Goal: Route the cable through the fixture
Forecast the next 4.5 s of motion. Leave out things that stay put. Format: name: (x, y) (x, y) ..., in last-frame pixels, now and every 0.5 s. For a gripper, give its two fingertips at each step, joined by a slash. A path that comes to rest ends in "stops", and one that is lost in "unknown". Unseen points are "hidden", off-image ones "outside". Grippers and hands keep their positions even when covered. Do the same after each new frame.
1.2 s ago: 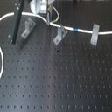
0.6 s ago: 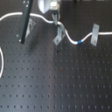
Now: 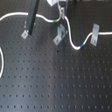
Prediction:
white cable with colored bands: (64, 16) (64, 17) (62, 18) (61, 18) (63, 17) (62, 17) (60, 19) (60, 20) (59, 22) (58, 22)
robot gripper: (63, 19)/(64, 17) (63, 19)/(65, 17) (61, 18)/(63, 17) (60, 17)/(62, 17) (61, 17)/(64, 17) (61, 16)/(64, 17) (59, 18)/(61, 19) (59, 19)/(61, 20) (57, 20)/(59, 22) (57, 21)/(59, 23)

